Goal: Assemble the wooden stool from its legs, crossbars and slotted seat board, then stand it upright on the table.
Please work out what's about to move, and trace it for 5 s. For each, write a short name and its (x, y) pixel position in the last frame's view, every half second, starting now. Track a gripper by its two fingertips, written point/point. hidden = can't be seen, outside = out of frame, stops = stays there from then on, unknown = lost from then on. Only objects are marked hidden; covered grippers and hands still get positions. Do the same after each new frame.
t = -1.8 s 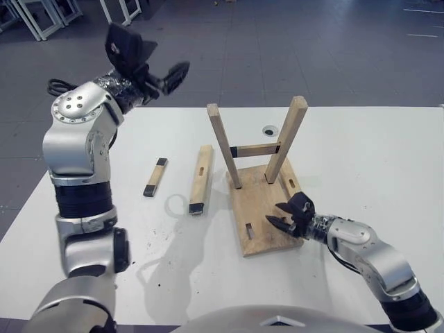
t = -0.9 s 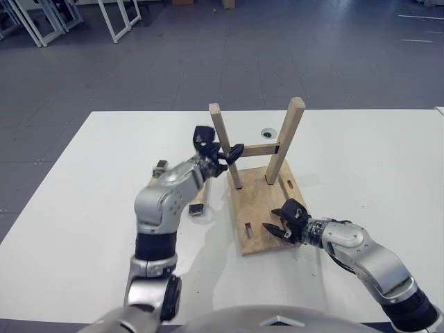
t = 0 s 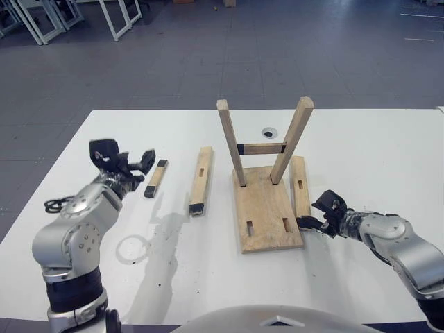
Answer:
short wooden crossbar with black ends: (156, 178) (156, 178) (157, 179) (164, 180) (198, 154) (224, 162) (229, 159) (260, 160) (290, 161) (308, 163) (307, 169)
left gripper: (113, 148)/(153, 150) (129, 197)/(157, 197) (143, 187)/(162, 187) (157, 193)/(169, 192) (189, 167)/(203, 171) (212, 173)/(225, 178) (216, 170)/(230, 176) (203, 176)/(219, 180) (189, 183)/(209, 185) (180, 187)/(202, 188) (180, 188)/(201, 189)
right gripper: (295, 220)/(312, 205) (310, 182)/(324, 171) (305, 177)/(318, 167) (273, 166)/(291, 156) (232, 161)/(241, 158) (213, 138)/(223, 136) (216, 133)/(226, 132) (252, 134)/(264, 131) (288, 134)/(301, 131) (309, 137)/(321, 134) (308, 144)/(318, 141)

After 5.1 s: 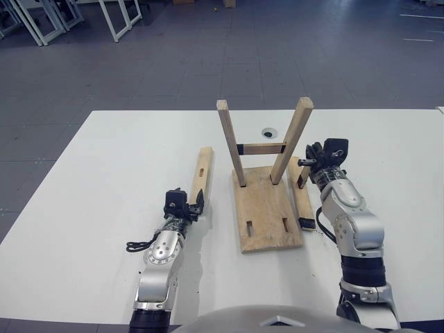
short wooden crossbar with black ends: (307, 171) (324, 169) (328, 166) (329, 165) (327, 164) (326, 165) (325, 166) (325, 166) (330, 162) (327, 141) (317, 142)
slotted wooden leg with black tip: (300, 192) (316, 189) (318, 188) (319, 187) (319, 187) (319, 187) (319, 187) (319, 187) (326, 180) (354, 142) (341, 144)
left gripper: (180, 188)/(201, 189) (181, 189)/(203, 190) (180, 189)/(202, 190) (180, 190)/(202, 190) (180, 190)/(202, 191) (180, 191)/(203, 192) (180, 193)/(203, 193) (177, 196)/(200, 196) (177, 196)/(199, 197) (194, 169)/(209, 175) (209, 162)/(219, 165)
right gripper: (307, 146)/(318, 142) (326, 147)/(336, 146) (323, 158)/(341, 158) (326, 142)/(352, 142) (335, 96)/(369, 95) (326, 120)/(357, 120) (329, 143)/(368, 145) (308, 210)/(334, 207) (320, 193)/(338, 191) (360, 102)/(379, 102) (341, 111)/(360, 109)

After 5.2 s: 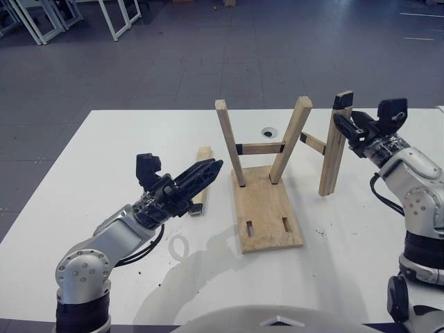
short wooden crossbar with black ends: (314, 143) (315, 137) (317, 132) (326, 134) (341, 158) (342, 168) (356, 153) (352, 94) (299, 59) (260, 96) (230, 106)
slotted wooden leg with black tip: (335, 145) (335, 143) (335, 141) (340, 153) (342, 186) (333, 189) (343, 174) (318, 125) (236, 98) (202, 139) (189, 148)
left gripper: (214, 159)/(223, 161) (217, 161)/(226, 162) (219, 162)/(228, 163) (220, 165)/(230, 165) (218, 166)/(228, 166) (217, 165)/(228, 165) (217, 168)/(227, 167) (217, 162)/(229, 162) (217, 148)/(229, 149) (212, 147)/(224, 148) (198, 143)/(209, 142)
right gripper: (334, 114)/(352, 112) (335, 115)/(354, 113) (336, 116)/(357, 114) (340, 141)/(363, 140) (340, 203)/(361, 203) (328, 208)/(348, 207) (336, 191)/(355, 189) (329, 157)/(347, 153) (275, 151)/(291, 141) (250, 185)/(263, 169) (294, 153)/(309, 148)

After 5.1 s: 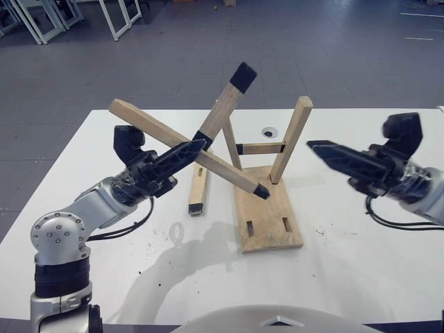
wooden stool seat board with two joined legs: (265, 190) (265, 190) (265, 189) (265, 189) (261, 183) (252, 174) (249, 170) stops
short wooden crossbar with black ends: (225, 107) (250, 171) (258, 195) (265, 199) (266, 196) (259, 184) stops
slotted wooden leg with black tip: (187, 148) (205, 189) (213, 203) (220, 204) (222, 197) (218, 184) stops
slotted wooden leg with black tip: (201, 180) (201, 180) (201, 180) (201, 180) (200, 180) (199, 180) (199, 180) (199, 180) (200, 180) (185, 152) (178, 76)
left gripper: (195, 142)/(206, 141) (222, 183)/(228, 196) (232, 197)/(236, 215) (238, 197)/(241, 217) (234, 196)/(237, 216) (219, 191)/(223, 210) (208, 190)/(215, 205) (199, 191)/(212, 201) (190, 193)/(208, 197) (172, 174)/(191, 173) (159, 126)/(176, 123)
right gripper: (307, 143)/(322, 141) (307, 178)/(322, 174) (304, 193)/(321, 187) (300, 200)/(318, 193) (293, 209)/(314, 199) (287, 216)/(310, 203) (285, 217)/(310, 205) (287, 215)/(313, 204) (290, 213)/(316, 204) (293, 178)/(320, 173) (286, 105)/(301, 104)

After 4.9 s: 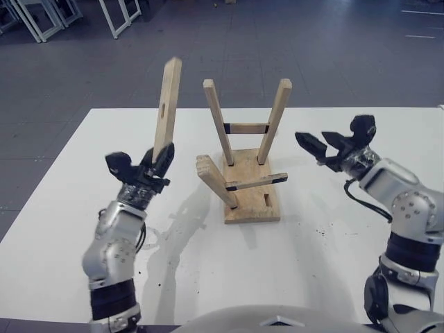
wooden stool seat board with two joined legs: (250, 170) (250, 170) (250, 170) (250, 170) (250, 170) (250, 170) (250, 170) (250, 166) (251, 156) stops
short wooden crossbar with black ends: (256, 182) (256, 182) (256, 182) (256, 182) (256, 182) (256, 182) (256, 181) (255, 176) (248, 161) (245, 158) (245, 158)
slotted wooden leg with black tip: (216, 182) (216, 182) (216, 182) (216, 182) (216, 182) (216, 182) (216, 182) (215, 174) (211, 154) (209, 149) (209, 148)
slotted wooden leg with black tip: (166, 114) (221, 67) (265, 59) (284, 60) (345, 70) (328, 127) (310, 173) (295, 170) (283, 160) (280, 157) (279, 158)
left gripper: (153, 148)/(172, 143) (183, 121)/(198, 123) (207, 116)/(221, 123) (197, 113)/(212, 120) (164, 105)/(177, 103) (174, 131)/(189, 135) (183, 153)/(199, 160) (174, 154)/(193, 159) (116, 94)/(152, 92) (199, 101)/(227, 106) (233, 125)/(252, 139)
right gripper: (296, 133)/(322, 133) (255, 85)/(263, 91) (226, 64)/(226, 76) (246, 62)/(249, 72) (311, 72)/(318, 77) (298, 136)/(300, 129) (285, 187)/(284, 170) (272, 186)/(273, 169) (262, 173)/(271, 160) (259, 171)/(269, 157) (258, 171)/(268, 157)

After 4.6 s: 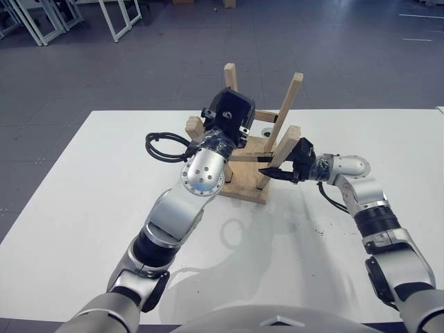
wooden stool seat board with two joined legs: (249, 153) (252, 153) (253, 153) (252, 153) (250, 156) (246, 161) (242, 165) (241, 168) (242, 168) (242, 169) (245, 168)
short wooden crossbar with black ends: (244, 157) (245, 158) (245, 159) (245, 160) (244, 164) (243, 171) (241, 179) (241, 182) stops
slotted wooden leg with black tip: (209, 148) (209, 148) (210, 148) (210, 148) (208, 153) (205, 163) (203, 172) stops
slotted wooden leg with black tip: (280, 157) (279, 158) (279, 159) (279, 159) (279, 162) (280, 167) (281, 173) (281, 175) stops
left gripper: (222, 116)/(247, 123) (236, 127)/(253, 143) (248, 134)/(261, 153) (235, 113)/(256, 124) (219, 116)/(243, 125) (211, 149)/(229, 159) (203, 181)/(216, 193) (203, 195)/(215, 207) (207, 196)/(222, 208) (212, 198)/(228, 209) (216, 198)/(233, 208)
right gripper: (259, 170)/(269, 157) (258, 171)/(268, 157) (258, 172)/(267, 157) (258, 172)/(267, 157) (259, 178)/(268, 162) (260, 188)/(268, 170) (262, 198)/(269, 178) (270, 159)/(283, 143) (283, 87)/(305, 78) (296, 14)/(327, 13) (266, 32)/(298, 38)

